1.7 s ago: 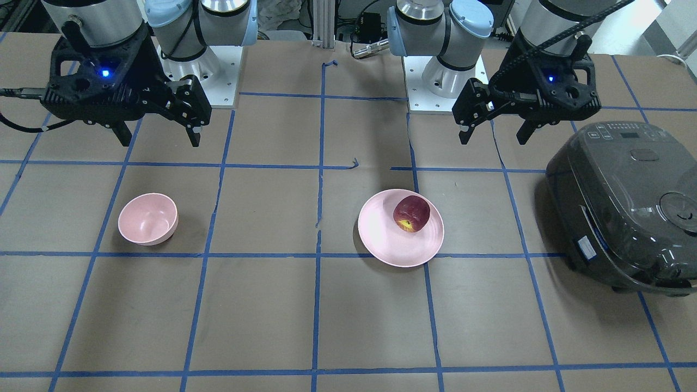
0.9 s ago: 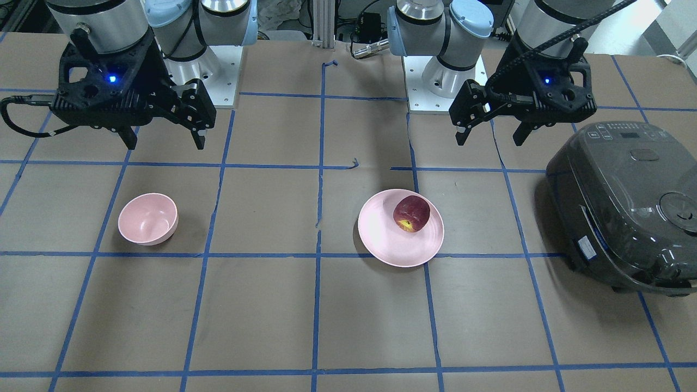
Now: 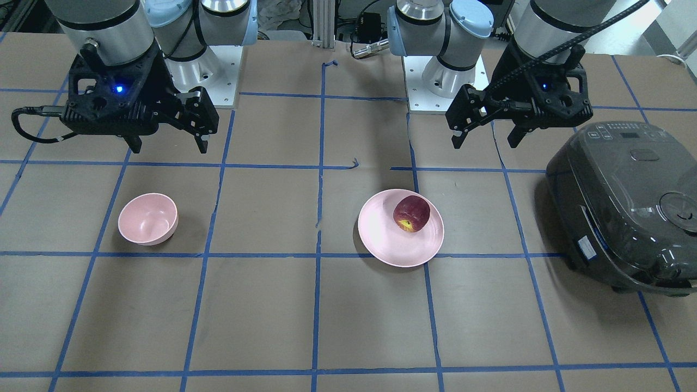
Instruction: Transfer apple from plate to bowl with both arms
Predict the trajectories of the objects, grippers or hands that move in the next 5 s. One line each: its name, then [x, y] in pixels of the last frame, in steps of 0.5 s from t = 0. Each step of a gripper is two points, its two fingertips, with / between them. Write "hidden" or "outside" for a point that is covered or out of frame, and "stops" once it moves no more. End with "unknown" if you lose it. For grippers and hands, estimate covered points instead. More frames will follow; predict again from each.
small pink bowl: [148, 219] [148, 219] [148, 219] [148, 219] [148, 219] [148, 219] [149, 219] [152, 219] [192, 219] [232, 219] [255, 219]
robot's left gripper: [507, 145]/[458, 145] [506, 144]/[457, 145] [507, 142]/[458, 143] [500, 147]/[454, 149] [485, 157]/[446, 167] [460, 172]/[432, 192] [440, 192]/[419, 215] [434, 203]/[415, 229] [429, 211]/[411, 236] [421, 209]/[402, 233] [419, 215]/[403, 228]
robot's right gripper: [202, 148]/[142, 148] [202, 149]/[142, 149] [202, 149]/[141, 149] [201, 155]/[141, 155] [179, 191]/[122, 189] [143, 220]/[95, 221] [140, 219]/[101, 219] [137, 216]/[127, 216] [131, 220]/[129, 220] [195, 221]/[193, 221] [239, 213]/[237, 213]

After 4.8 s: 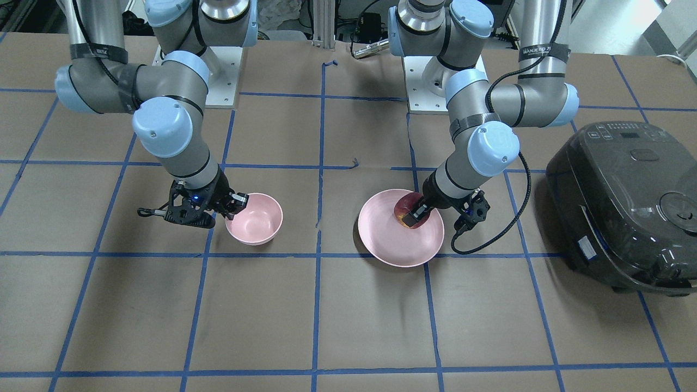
red apple: [411, 210] [397, 210] [384, 209] [367, 209] [325, 210] [282, 211] [261, 214] [259, 217] stops
robot's left gripper: [418, 212]/[402, 230] [425, 218]/[405, 228] [428, 223]/[401, 224] [378, 215]/[347, 212] [315, 212]/[284, 211] [279, 215]/[249, 216] [271, 221]/[242, 222] [275, 218]/[235, 219] [327, 220]/[285, 220] [418, 211]/[375, 211] [499, 156]/[450, 155]
robot's right gripper: [230, 215]/[228, 215] [240, 216]/[227, 214] [221, 202]/[174, 194] [197, 130]/[138, 123] [200, 131]/[141, 126] [201, 136]/[142, 133] stops

